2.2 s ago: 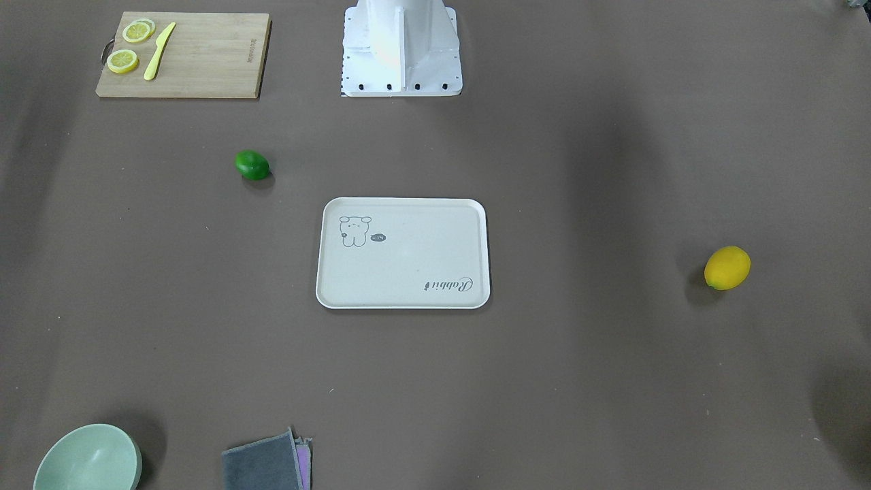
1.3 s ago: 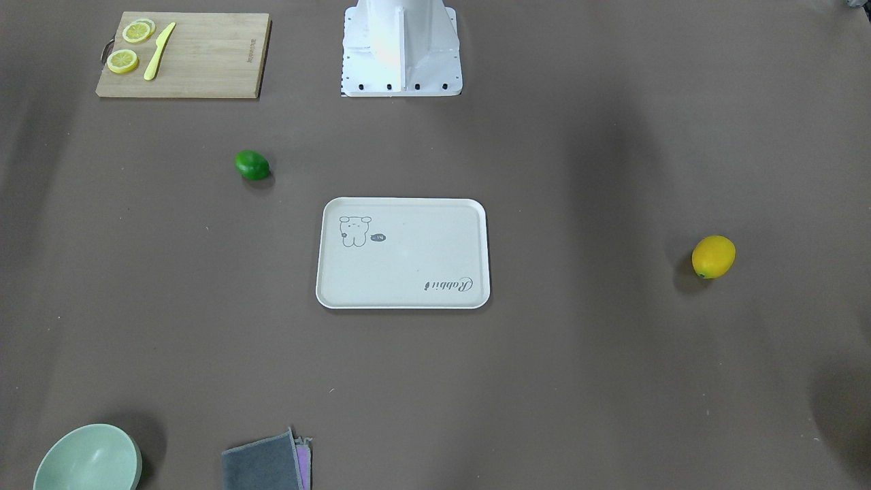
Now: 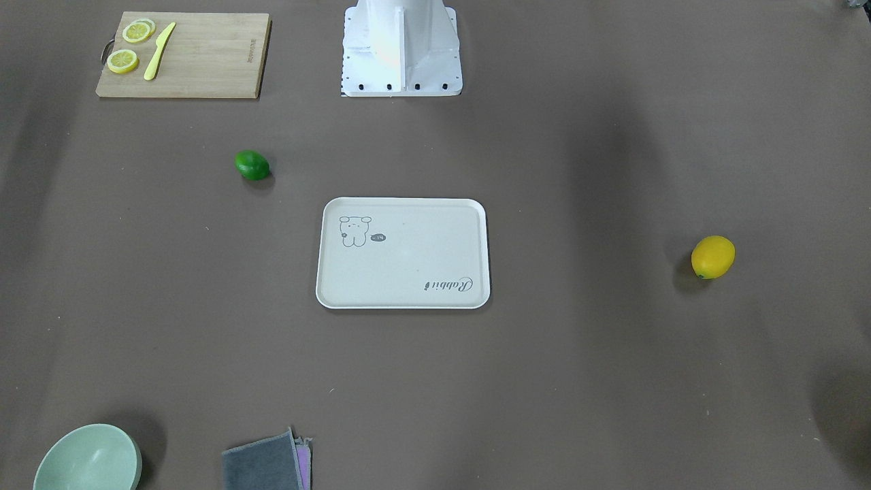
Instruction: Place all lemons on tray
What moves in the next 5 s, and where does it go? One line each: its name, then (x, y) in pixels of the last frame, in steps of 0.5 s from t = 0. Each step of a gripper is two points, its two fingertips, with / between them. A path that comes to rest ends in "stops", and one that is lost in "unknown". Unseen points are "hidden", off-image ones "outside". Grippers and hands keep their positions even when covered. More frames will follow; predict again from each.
robot's left gripper: outside outside outside outside outside (860, 217)/(805, 199) (832, 239)/(778, 216) (822, 244)/(769, 218) stops
robot's right gripper: outside outside outside outside outside outside (35, 185)/outside (153, 189)/(105, 222) (237, 168)/(197, 201) (271, 156)/(234, 186) (277, 152)/(241, 181)

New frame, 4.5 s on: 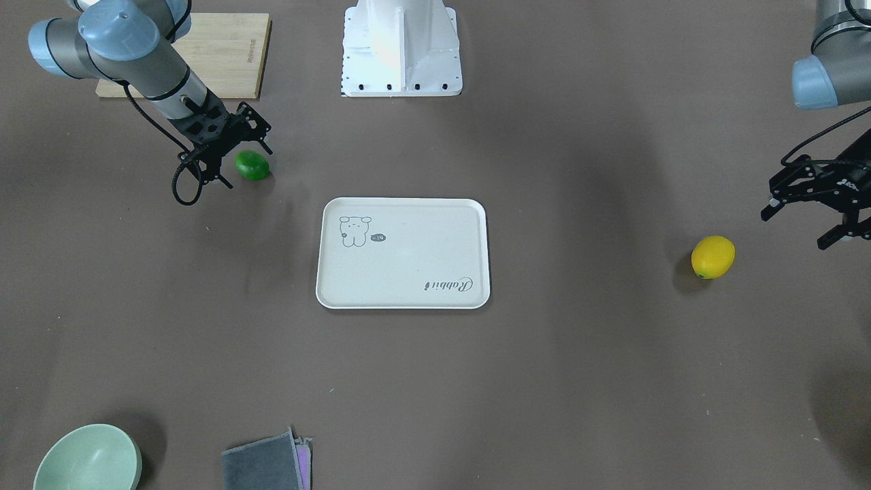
yellow lemon: (713, 257) (713, 257) (713, 257) (713, 257) (713, 257) (713, 257) (713, 257) (711, 257) (706, 254) (650, 250) (565, 245)
green lime: (252, 165) (252, 165) (252, 165) (251, 163) (250, 160) (253, 159) (267, 162) (281, 166) (292, 170) (305, 186) (319, 210)
robot's left gripper: (817, 244)/(764, 218) (817, 244)/(764, 218) (782, 249)/(733, 222) (753, 271)/(708, 244) (745, 277)/(702, 249) (756, 287)/(711, 260) (740, 281)/(697, 255) (730, 278)/(690, 251) (727, 274)/(691, 251) (679, 257)/(651, 245) (581, 258)/(553, 254)
robot's right gripper: (269, 157)/(232, 187) (277, 152)/(242, 181) (274, 156)/(239, 183) (267, 165)/(246, 180) (263, 160)/(241, 177) (272, 158)/(250, 175) (287, 162)/(264, 179) (302, 168)/(277, 183) (315, 175)/(288, 187) (319, 180)/(292, 188) (330, 204)/(303, 208)

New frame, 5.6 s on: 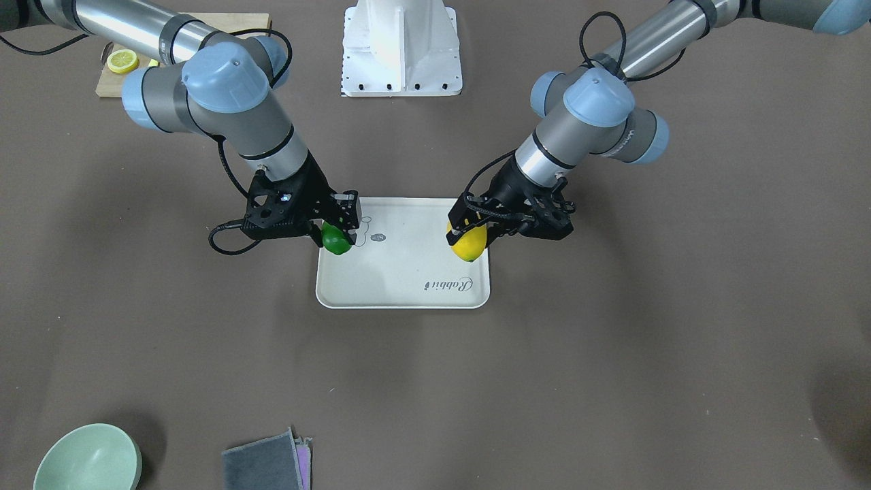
yellow lemon: (467, 240) (452, 244) stops
green lime: (335, 237) (345, 251) (351, 249) stops
robot's left gripper: (481, 246)/(452, 243) (462, 250)/(432, 249) (462, 249)/(433, 249) (469, 248)/(430, 247) (498, 256)/(453, 248) (564, 263)/(514, 251) (639, 263)/(589, 250) (751, 252)/(698, 241) outside/(831, 227) outside outside
robot's right gripper: (352, 246)/(324, 247) (360, 264)/(334, 265) (369, 254)/(343, 256) (376, 251)/(336, 254) (353, 259)/(304, 266) (188, 262)/(134, 283) (115, 254)/(62, 271) (61, 241)/(6, 255) outside outside outside

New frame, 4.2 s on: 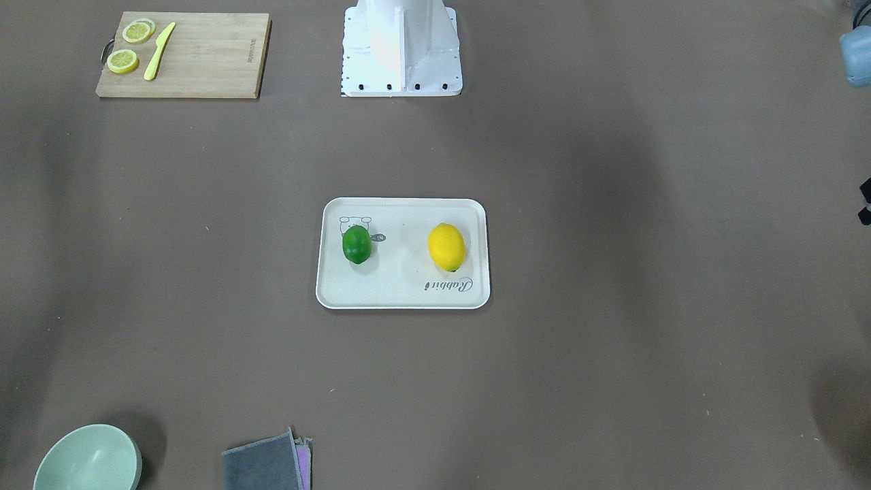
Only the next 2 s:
robot's left gripper: outside/(865, 220) outside outside stops

